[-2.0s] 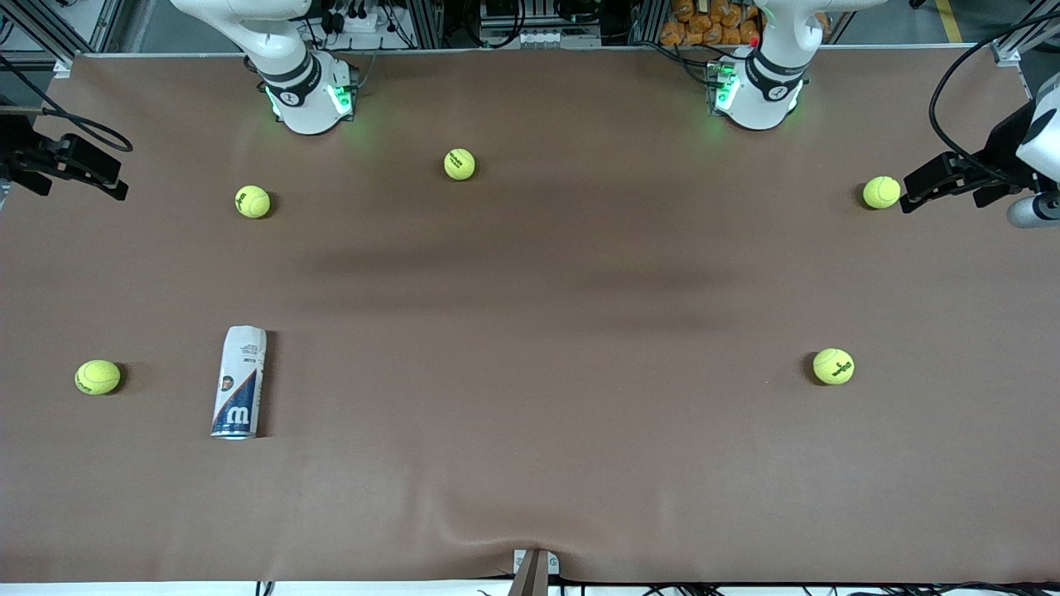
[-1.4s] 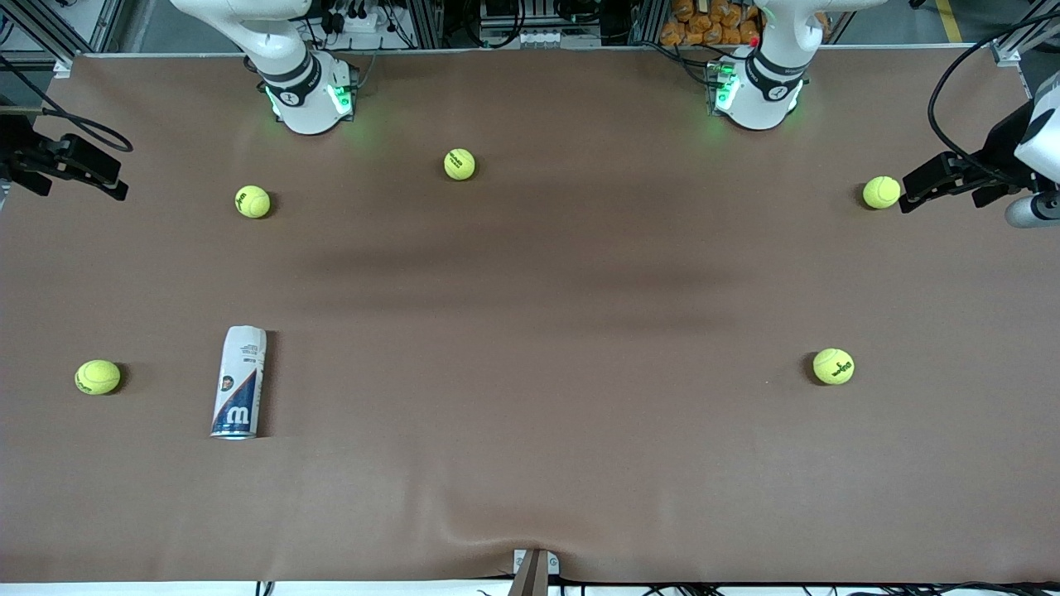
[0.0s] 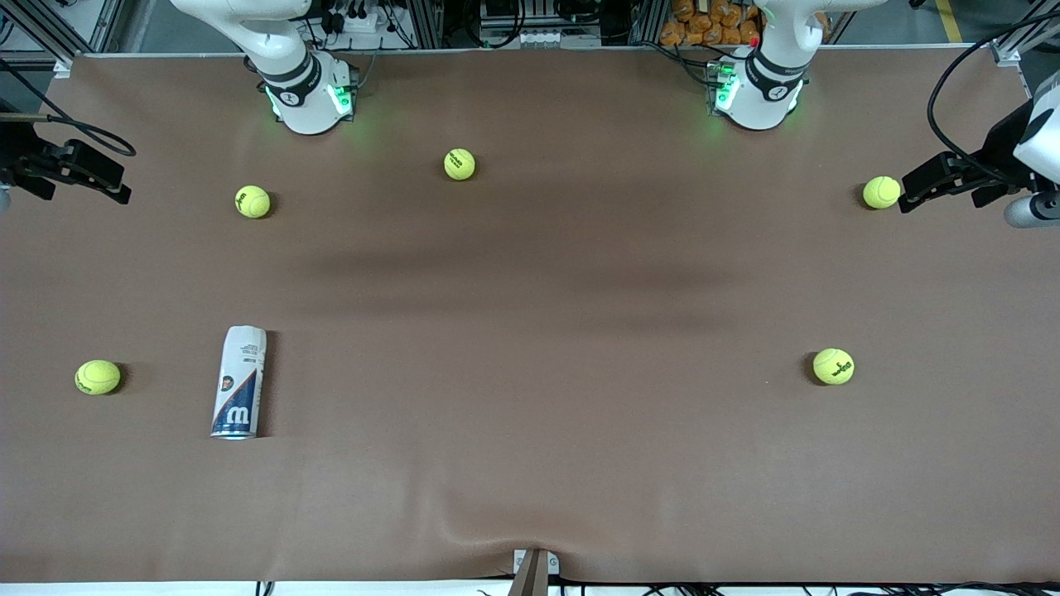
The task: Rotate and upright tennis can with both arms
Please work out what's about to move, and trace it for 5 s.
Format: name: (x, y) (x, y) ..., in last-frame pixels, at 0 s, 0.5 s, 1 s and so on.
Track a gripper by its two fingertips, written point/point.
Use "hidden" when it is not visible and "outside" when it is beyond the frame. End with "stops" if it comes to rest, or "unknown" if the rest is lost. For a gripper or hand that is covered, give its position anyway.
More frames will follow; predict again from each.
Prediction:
robot's right gripper: (56, 194)/(126, 197) (60, 197)/(129, 200) (63, 201)/(131, 204) (66, 204)/(134, 207) (75, 216)/(142, 217) (79, 222)/(145, 223) (87, 230)/(152, 230) (139, 295)/(196, 289) (183, 336)/(233, 330) (194, 368)/(240, 360) (210, 377)/(253, 367)

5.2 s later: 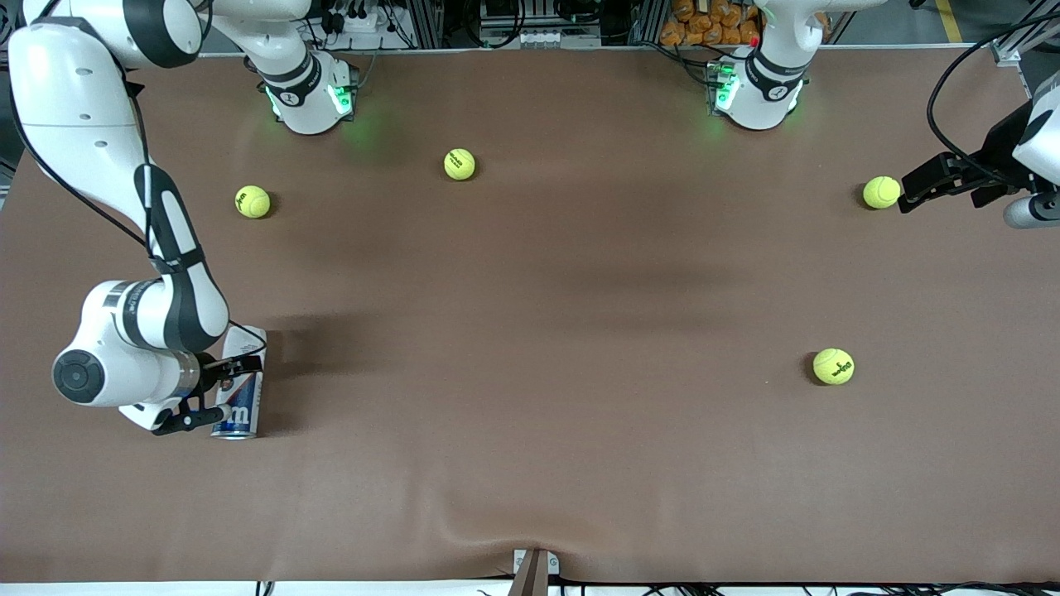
white and blue tennis can: (238, 382) (237, 382) (252, 393) (318, 400) (464, 351) (540, 303) stops
robot's left gripper: (903, 208)/(970, 202) (903, 208)/(970, 202) (903, 208)/(971, 202) (903, 208)/(971, 202) (903, 208)/(971, 202) (903, 208)/(971, 202) (904, 208)/(971, 202) (898, 211)/(963, 206) (870, 241)/(929, 236) (814, 261)/(861, 259) (750, 302)/(782, 300)
robot's right gripper: (215, 376)/(257, 366) (223, 374)/(261, 365) (239, 384)/(264, 376) (304, 403)/(323, 387) (452, 353)/(462, 329) (529, 312)/(532, 289) (528, 324)/(533, 284) (519, 335)/(526, 292) (424, 386)/(446, 340) (275, 399)/(318, 361) (214, 363)/(268, 339)

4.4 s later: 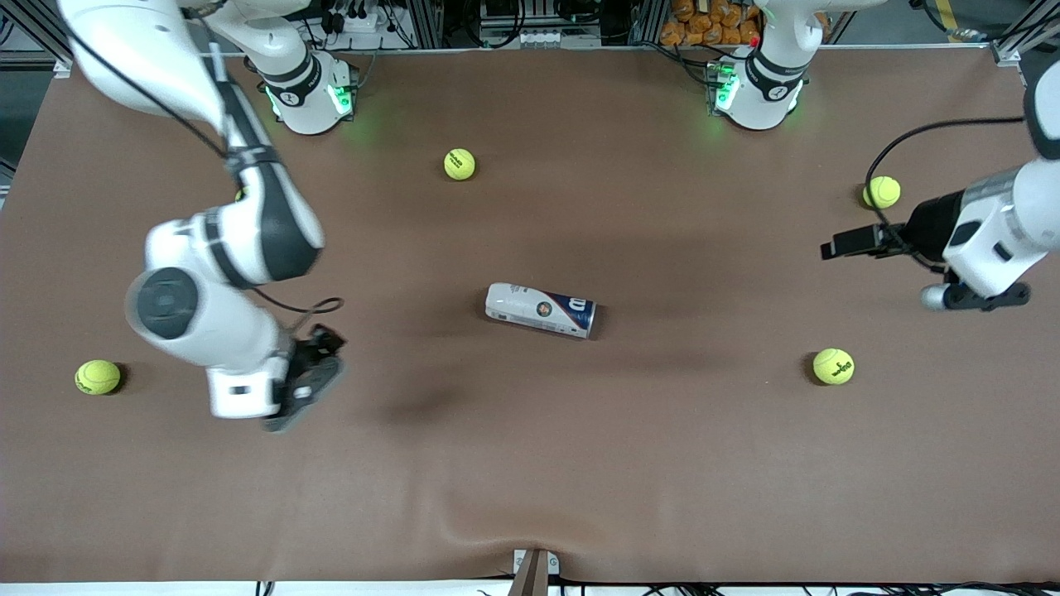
robot's left gripper: (823, 254)/(872, 252) (758, 296)/(793, 293) (720, 324)/(742, 330) (685, 334)/(706, 346) (651, 336)/(667, 348) (614, 334)/(629, 344) (602, 325)/(614, 335) (581, 317)/(594, 326) (581, 315)/(594, 324) (573, 310)/(583, 316) (577, 315)/(579, 316)
robot's right gripper: (297, 399)/(338, 359) (217, 370)/(270, 345) (184, 343)/(239, 323) (176, 335)/(233, 317) (151, 318)/(210, 302) stops

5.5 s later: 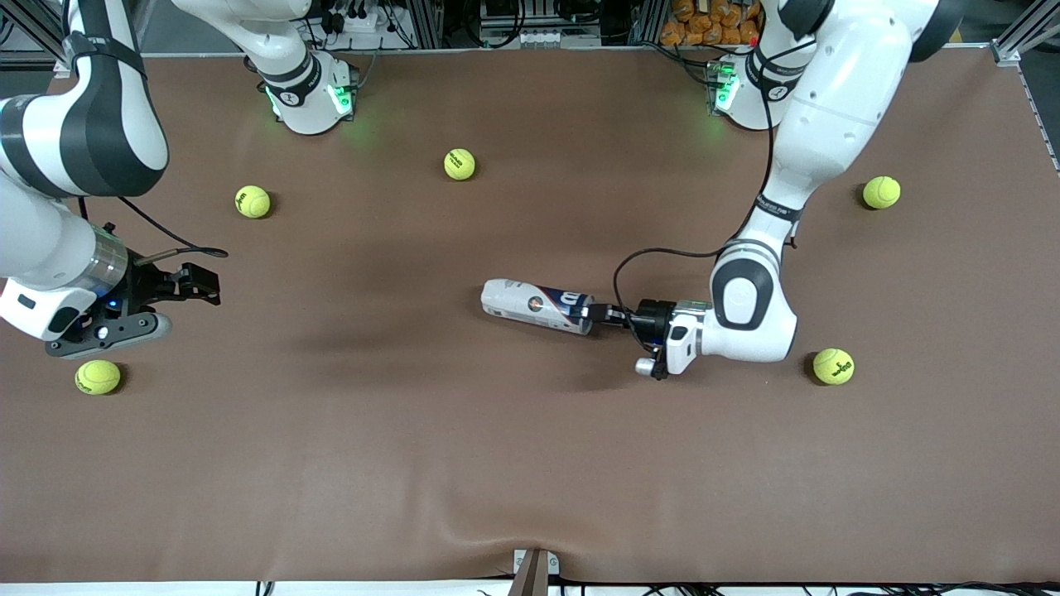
white and blue tennis can: (538, 306) (556, 306) (591, 280) (588, 252) (585, 249) (558, 263) (551, 262) (547, 264) stops
robot's left gripper: (570, 311)/(570, 312) (574, 308)/(575, 308) (604, 281)/(606, 280) (588, 243)/(590, 243) (584, 245)/(586, 244) (546, 259)/(549, 258) (539, 259)/(541, 257) (534, 260)/(538, 258) (527, 265)/(532, 262) (513, 270)/(541, 254) (503, 274)/(546, 250)

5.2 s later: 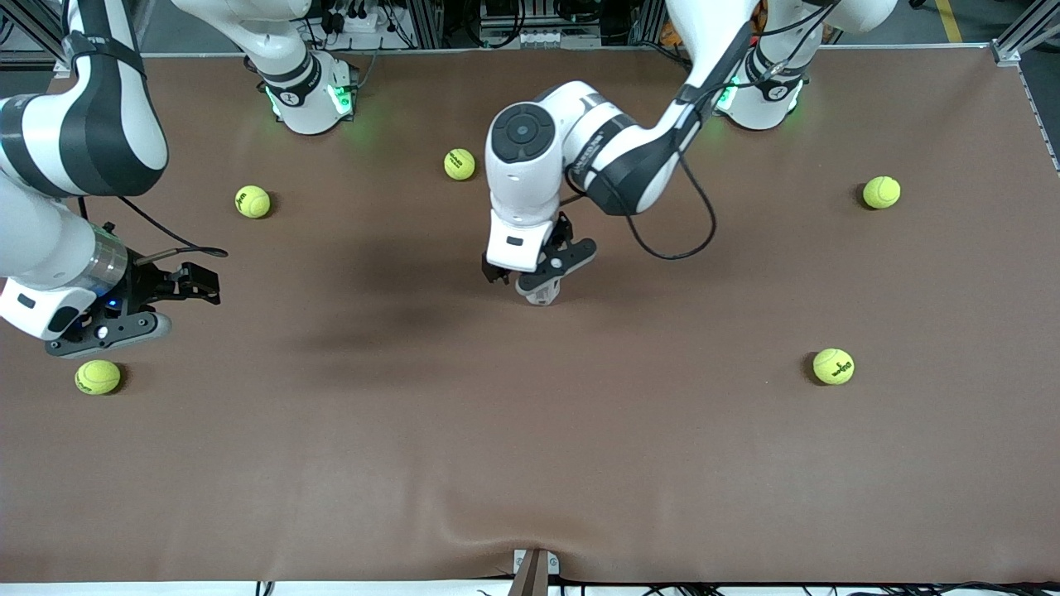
robot's left gripper: (505, 278)/(549, 253) (536, 275)/(580, 246) (582, 265)/(629, 232) (620, 260)/(674, 231) (690, 253)/(754, 231) (793, 259)/(864, 244) (890, 270)/(961, 258) (933, 266)/(999, 255) (913, 241)/(980, 232) (916, 234)/(981, 224) (922, 230)/(988, 220)
robot's right gripper: (157, 314)/(215, 298) (156, 314)/(214, 298) (146, 302)/(207, 287) (115, 235)/(181, 229) (68, 183)/(130, 190) (50, 175)/(115, 182) stops

